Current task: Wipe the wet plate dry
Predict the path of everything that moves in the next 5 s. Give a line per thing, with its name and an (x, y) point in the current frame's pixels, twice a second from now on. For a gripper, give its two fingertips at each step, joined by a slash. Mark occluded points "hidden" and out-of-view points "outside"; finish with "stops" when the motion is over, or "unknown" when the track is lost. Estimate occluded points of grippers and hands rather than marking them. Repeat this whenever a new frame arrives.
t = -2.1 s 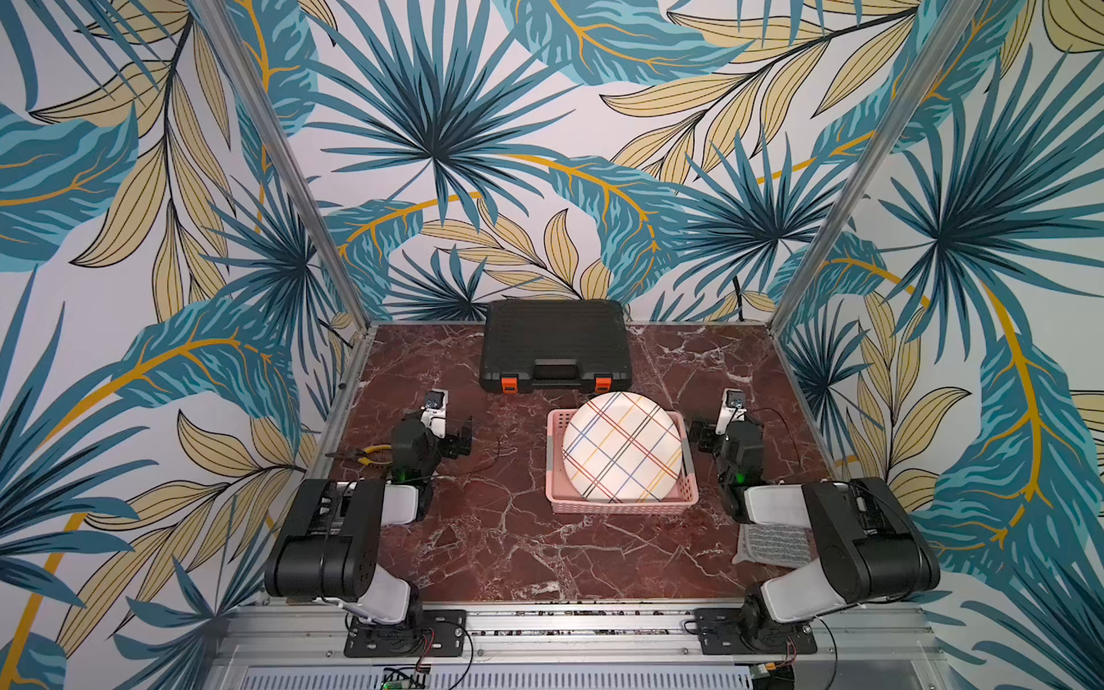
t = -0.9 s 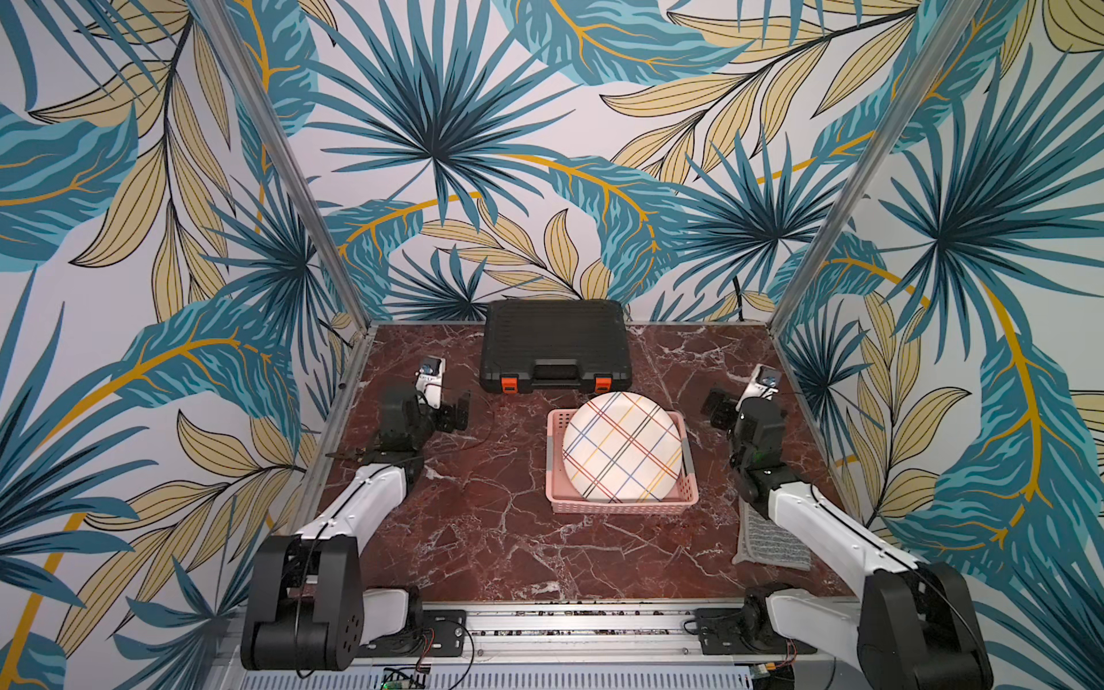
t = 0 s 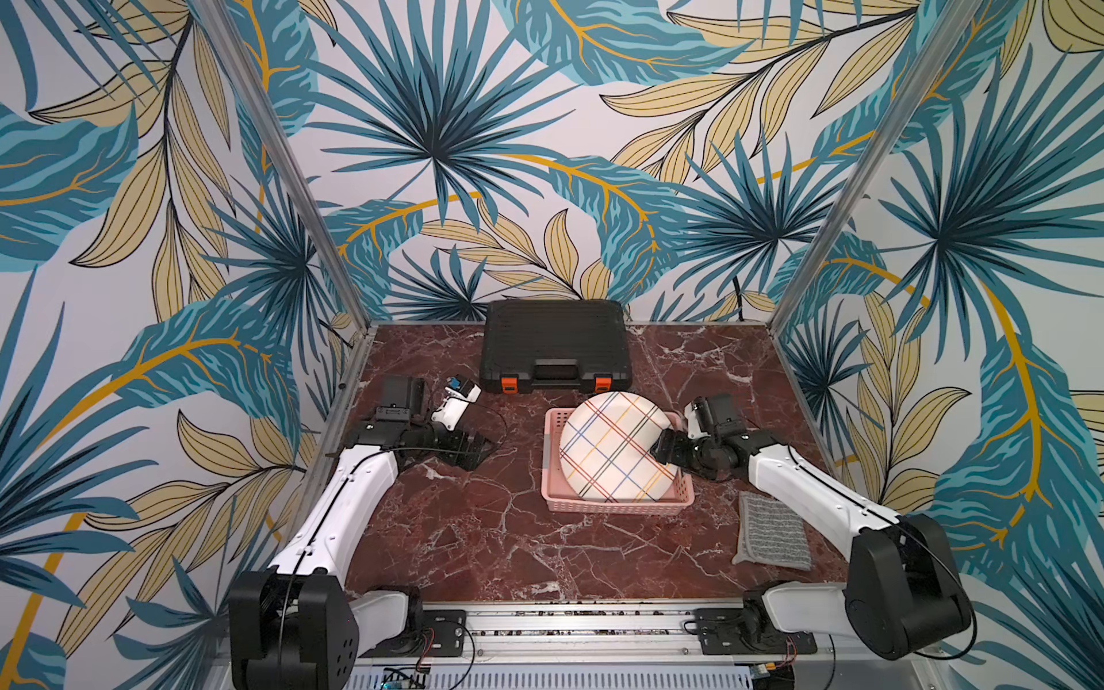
plaid plate: (619, 447) (569, 440) (569, 440) (569, 440) (568, 440) (558, 439) (549, 437) (540, 433) (541, 428) (546, 418) (557, 403)
pink plastic basket: (618, 461) (562, 454) (562, 454) (562, 454) (562, 454) (557, 454) (553, 452) stops
robot's left gripper: (463, 429)/(496, 447) (478, 454)/(503, 466) (484, 460)/(505, 470) (484, 461)/(505, 470) (484, 462)/(505, 470) (487, 465)/(504, 470) (485, 469)/(500, 473) (481, 472)/(496, 476) (482, 469)/(497, 474) (466, 431)/(499, 451) (454, 398)/(489, 419)
robot's right gripper: (652, 451)/(683, 463) (600, 453)/(630, 459) (608, 432)/(645, 433) (597, 420)/(627, 417) (598, 425)/(622, 422) (592, 435)/(611, 433) (589, 430)/(600, 430) (584, 420)/(589, 421) (575, 420)/(577, 420) (581, 414)/(582, 413) (606, 388)/(608, 387)

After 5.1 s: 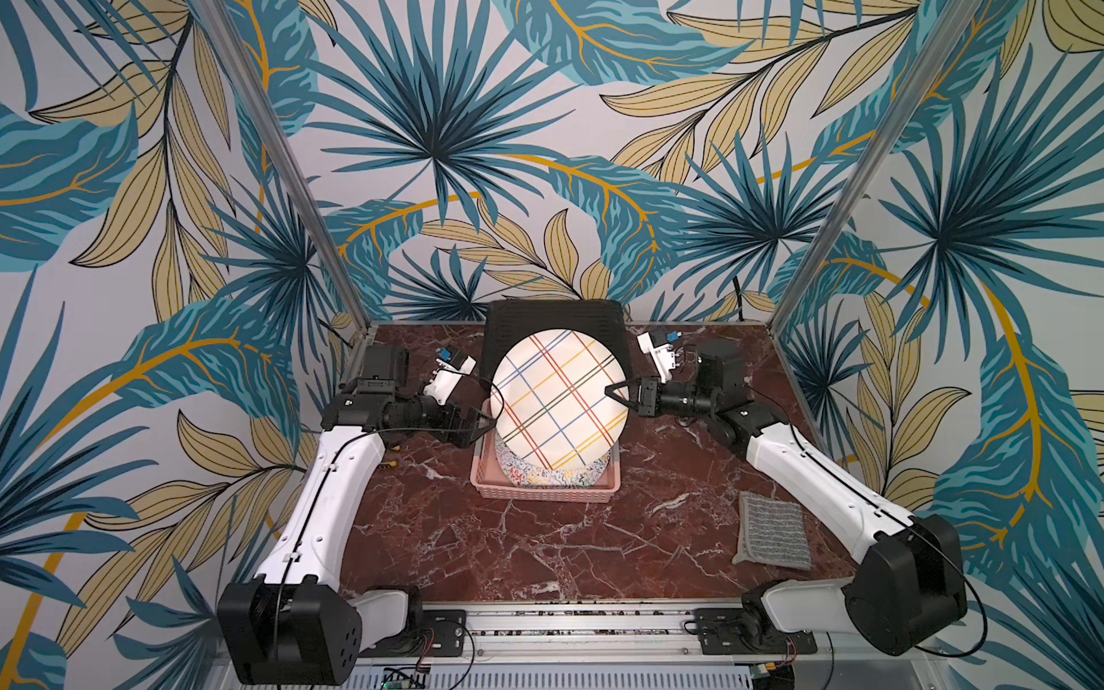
plaid plate: (559, 400) (551, 412) (545, 420) (545, 419) stops
grey cloth: (773, 530) (773, 530) (773, 530) (773, 530) (773, 530) (773, 530) (768, 523) (734, 492) (682, 448) (608, 384) (522, 380)
robot's left gripper: (463, 404)/(495, 423) (492, 407)/(509, 421) stops
robot's right gripper: (606, 390)/(607, 390) (598, 400)/(599, 400) (593, 404)/(594, 403) (618, 396)/(636, 399) (714, 456)/(745, 481) (770, 490)/(792, 532) (746, 502)/(759, 532) (722, 483)/(725, 489) (681, 450)/(683, 452) (607, 398)/(610, 397) (526, 395)/(529, 394)

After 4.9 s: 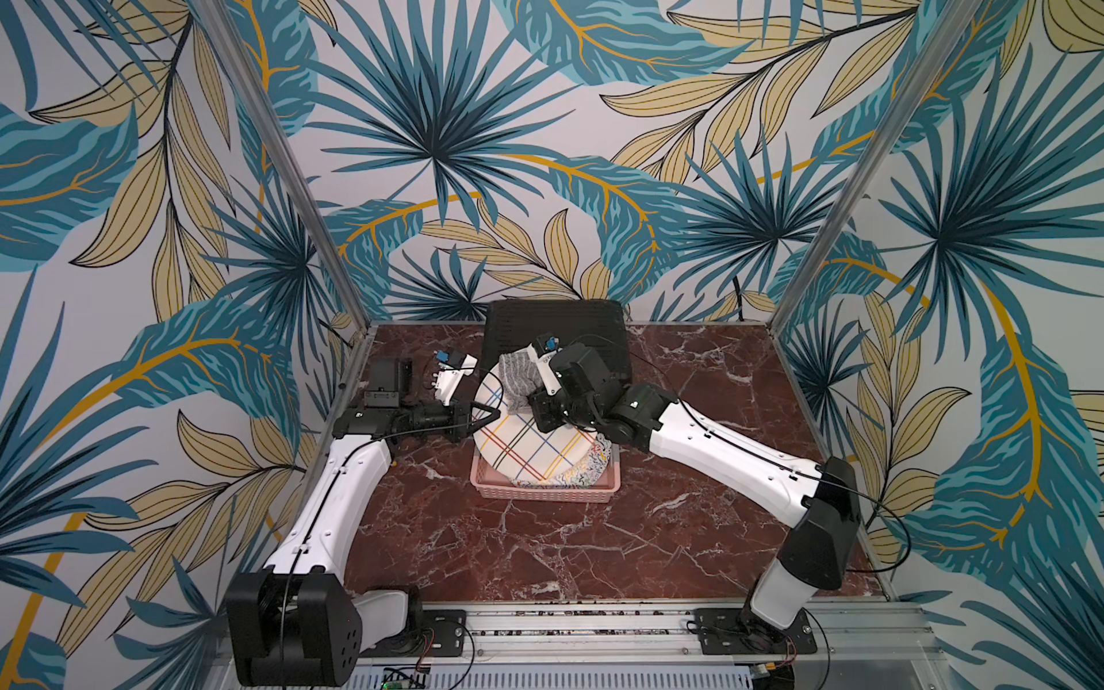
plaid plate: (538, 414) (536, 416) (536, 416) (536, 416) (536, 414) (535, 411) (535, 398) (540, 418) (542, 426) (549, 430) (555, 441)
grey cloth: (523, 381) (528, 372) (541, 370) (554, 379) (540, 409) (497, 431) (555, 419) (616, 380) (588, 313) (523, 352) (527, 368)
robot's left gripper: (498, 413)/(499, 413) (497, 413)/(499, 413) (498, 413)/(499, 413) (497, 414)/(498, 415) (498, 413)/(499, 413) (495, 410)/(497, 411) (495, 398)/(496, 398) (500, 414)/(501, 416) (505, 419)/(506, 421) (515, 416)/(515, 419) (523, 424)/(524, 427)
robot's right gripper: (530, 398)/(533, 397) (568, 385)/(571, 385) (509, 394)/(512, 392) (559, 396)/(562, 395) (542, 430)/(545, 429) (494, 446)/(497, 444) (559, 435)/(562, 434) (625, 393)/(628, 393) (589, 328)/(591, 328) (533, 375)/(535, 375) (538, 394)/(540, 394)

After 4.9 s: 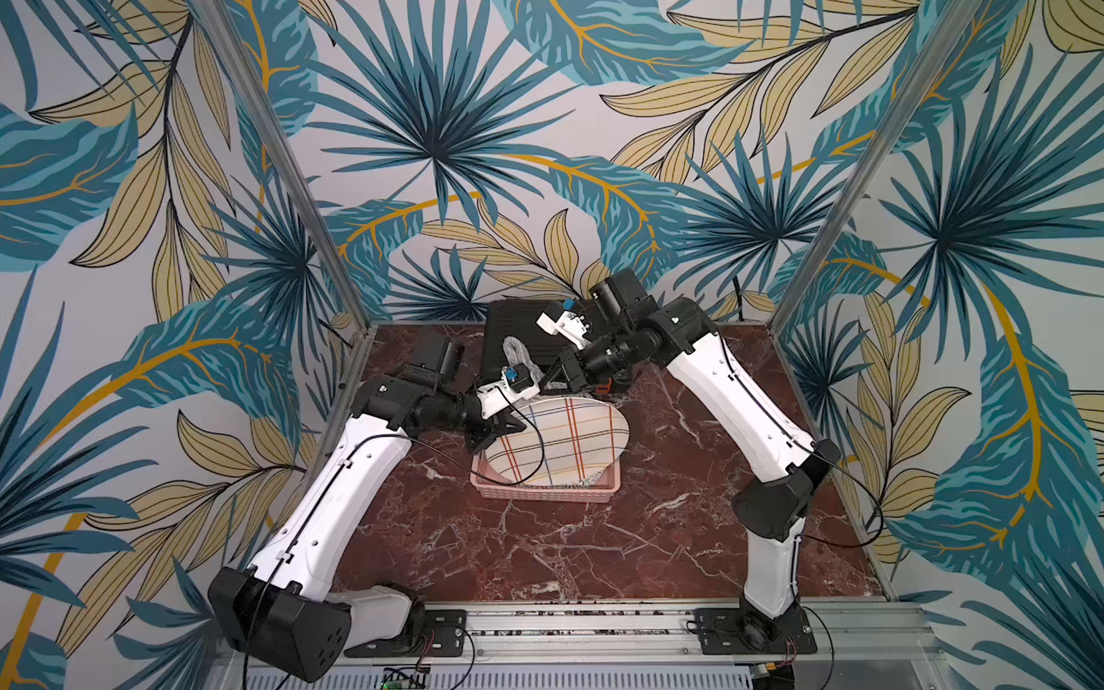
plaid plate: (555, 440) (552, 443) (543, 430) (542, 409) (540, 389) (540, 376) (540, 365) stops
grey cloth: (524, 367) (540, 373) (568, 361) (585, 373) (602, 386) (600, 404) (586, 422) (572, 433) (536, 439) (510, 432) (476, 415)
robot's left gripper: (522, 424)/(523, 426) (520, 425)/(520, 427) (507, 412)/(508, 414) (494, 397)/(495, 399) (494, 377)/(495, 378) (495, 369)/(497, 370) stops
robot's right gripper: (538, 393)/(540, 393) (553, 396)/(554, 396) (577, 383)/(579, 383) (592, 382)/(594, 382) (600, 401)/(602, 401) (604, 408)/(606, 407) (593, 418)/(596, 416) (580, 424)/(583, 422) (540, 436)/(543, 433) (512, 429)/(515, 427) (477, 404)/(480, 402)

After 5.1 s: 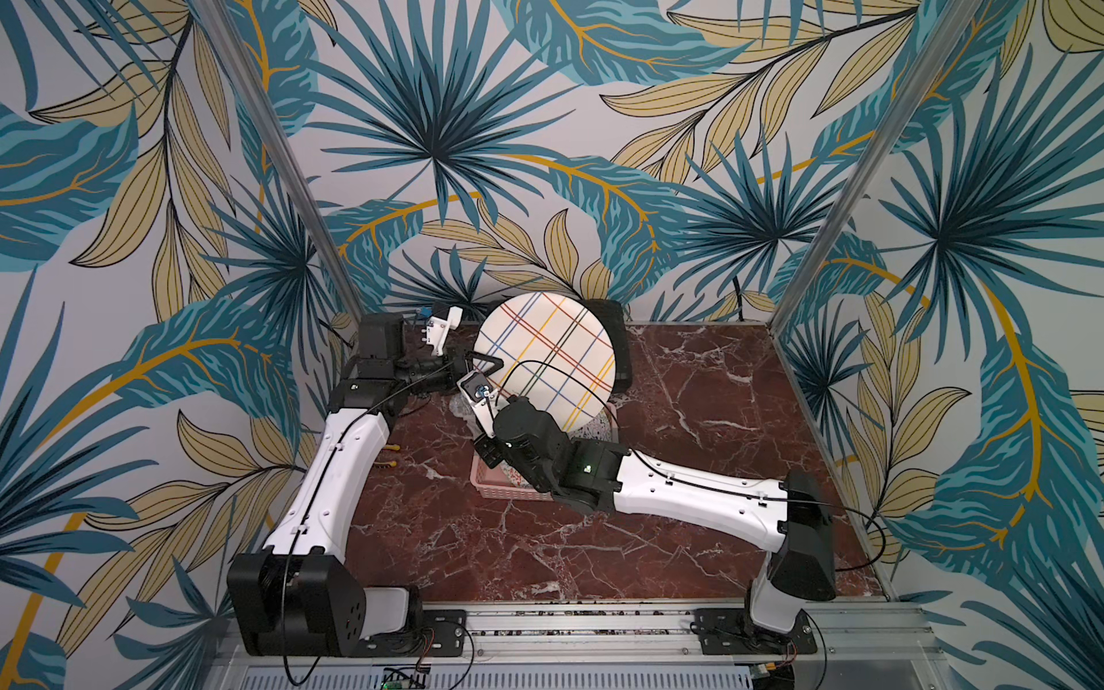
plaid plate: (545, 362) (540, 366) (535, 369) (535, 370) (540, 381) (551, 397) (554, 397) (627, 344) (698, 363) (708, 382) (699, 386)
grey cloth: (471, 412) (566, 417) (661, 421) (645, 513) stops
robot's left gripper: (498, 363)/(500, 363) (495, 366)/(496, 366) (492, 366)/(494, 366) (492, 366)/(494, 366) (495, 373)/(497, 373) (507, 391)/(508, 391) (508, 389)/(511, 390) (473, 375)/(503, 384) (442, 411)/(480, 426) (448, 426)/(484, 441) (449, 427)/(485, 443)
robot's right gripper: (476, 404)/(479, 401) (541, 384)/(544, 382) (662, 434)/(665, 434) (620, 514)/(654, 514) (624, 459)/(660, 463) (613, 405)/(630, 411) (609, 387)/(609, 387) (678, 350)/(678, 351) (728, 386)/(728, 388) (732, 404)/(732, 406) (723, 408)/(724, 417)

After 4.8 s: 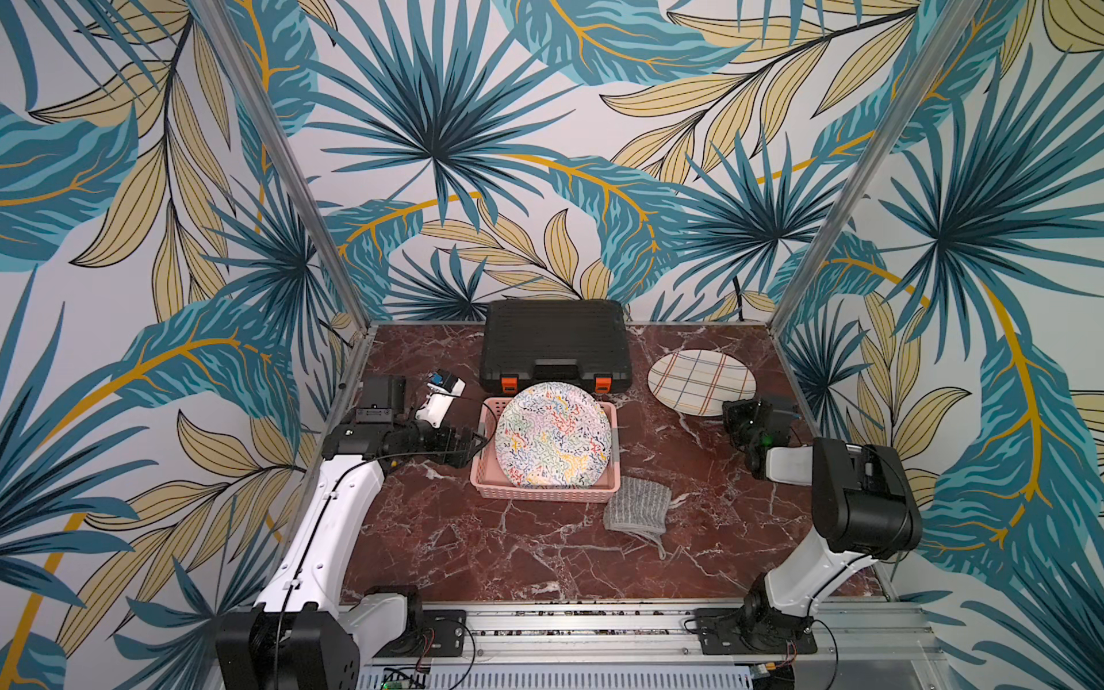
multicoloured speckled plate: (554, 435) (554, 435) (554, 435) (554, 435) (554, 435) (546, 435) (539, 436) (537, 430) (541, 397) (542, 409) (539, 409)
robot's left gripper: (449, 426)/(484, 441) (450, 426)/(485, 442) (451, 429)/(486, 445) (454, 429)/(488, 446) (455, 430)/(489, 447) (455, 431)/(489, 447) (456, 431)/(489, 447) (457, 432)/(490, 448) (458, 427)/(492, 440) (483, 421)/(504, 429) (497, 424)/(498, 424)
robot's right gripper: (726, 404)/(726, 406) (721, 415)/(726, 434) (699, 403)/(721, 429) (588, 417)/(617, 414) (579, 422)/(606, 414) (572, 425)/(595, 418) (569, 419)/(580, 417) (572, 409)/(574, 409) (588, 380)/(589, 380) (592, 393)/(593, 393) (591, 391)/(592, 391)

